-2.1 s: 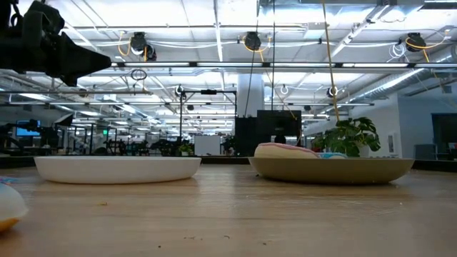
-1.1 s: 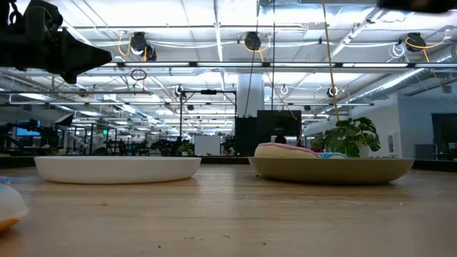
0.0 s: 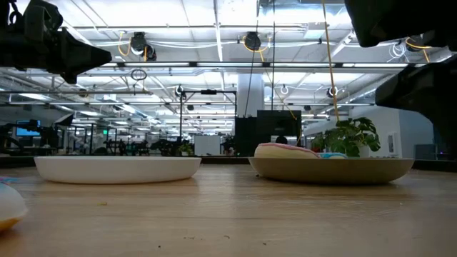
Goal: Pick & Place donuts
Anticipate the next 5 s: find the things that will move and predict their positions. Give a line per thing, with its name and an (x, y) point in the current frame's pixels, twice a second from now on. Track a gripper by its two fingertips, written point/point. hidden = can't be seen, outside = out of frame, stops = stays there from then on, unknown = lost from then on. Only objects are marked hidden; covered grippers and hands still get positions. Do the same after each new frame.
chocolate frosted donut: hidden (456, 180) hidden hidden hidden (374, 2) (366, 76) (367, 133) (368, 153) (358, 158) (365, 159)
robot's right gripper: outside outside outside outside outside outside/(396, 2) (347, 79)/(347, 80) (365, 136)/(365, 137) (364, 153)/(364, 153) (354, 153)/(354, 153) (359, 152)/(355, 154)

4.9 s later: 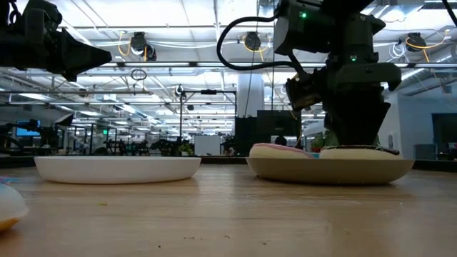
chocolate frosted donut: (361, 158) (381, 159) stops
tan plate: (330, 171) (346, 171) stops
pink frosted donut: (282, 156) (296, 156) stops
robot's left gripper: (114, 58)/(113, 56) (114, 57)/(113, 55) (114, 57)/(113, 55) (114, 58)/(113, 56) (114, 58)/(113, 56) (114, 59)/(114, 57) (114, 59)/(114, 58) (114, 59)/(114, 56) (111, 57)/(110, 54) (114, 49)/(113, 46) (109, 44)/(107, 39)
robot's right gripper: (358, 152)/(355, 154) (376, 146)/(368, 152) (368, 118)/(364, 129) (388, 62)/(382, 70) outside (358, 33)/(358, 33) (361, 40)/(361, 40) (361, 28)/(361, 28) (360, 31)/(360, 31) (360, 26)/(360, 26) (359, 46)/(359, 46)

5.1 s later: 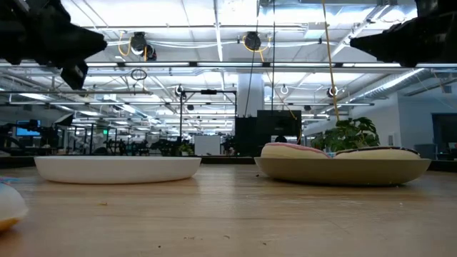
small red frosted donut: hidden hidden hidden hidden hidden hidden hidden hidden hidden (12, 14) (136, 81)
robot's left gripper: (109, 41)/(106, 36) outside outside outside outside outside outside outside outside (17, 26)/(14, 25) (141, 87)/(142, 87)
robot's right gripper: (359, 47)/(359, 47) (359, 37)/(359, 37) (357, 45)/(357, 45) stops

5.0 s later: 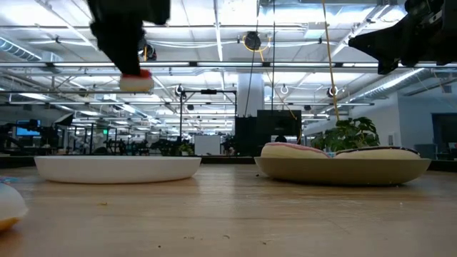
small red frosted donut: (136, 81) (129, 141) (131, 147) (131, 163) (152, 164) stops
white plate: (118, 169) (118, 169) (118, 169) (118, 169) (128, 169) stops
robot's left gripper: (141, 87)/(142, 87) (134, 147)/(135, 147) (138, 153)/(138, 153) (136, 170)/(139, 171) (148, 150)/(155, 150) (121, 106)/(120, 102) (65, 55)/(63, 54) (56, 38)/(55, 38) (4, 78)/outside outside outside

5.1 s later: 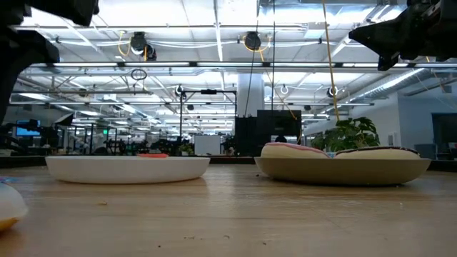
small brown drizzled donut: hidden hidden hidden hidden hidden hidden (0, 146) (57, 51) (117, 78) (111, 154) (115, 163)
robot's left gripper: outside outside outside outside outside outside outside (68, 11)/(67, 10) (122, 88)/(122, 88) (117, 165)/(116, 165) (119, 166)/(116, 167)

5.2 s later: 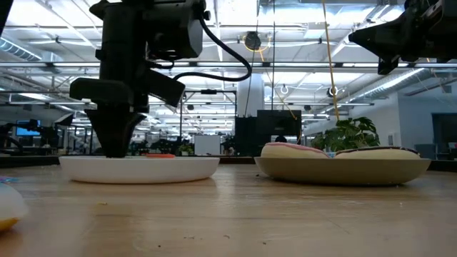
robot's left gripper: (119, 165)/(113, 167) (132, 100)/(132, 97) (96, 33)/(96, 32) (79, 18)/(78, 17) (91, 23)/(91, 22) (106, 21)/(106, 21) (11, 14)/(10, 13) outside outside outside outside

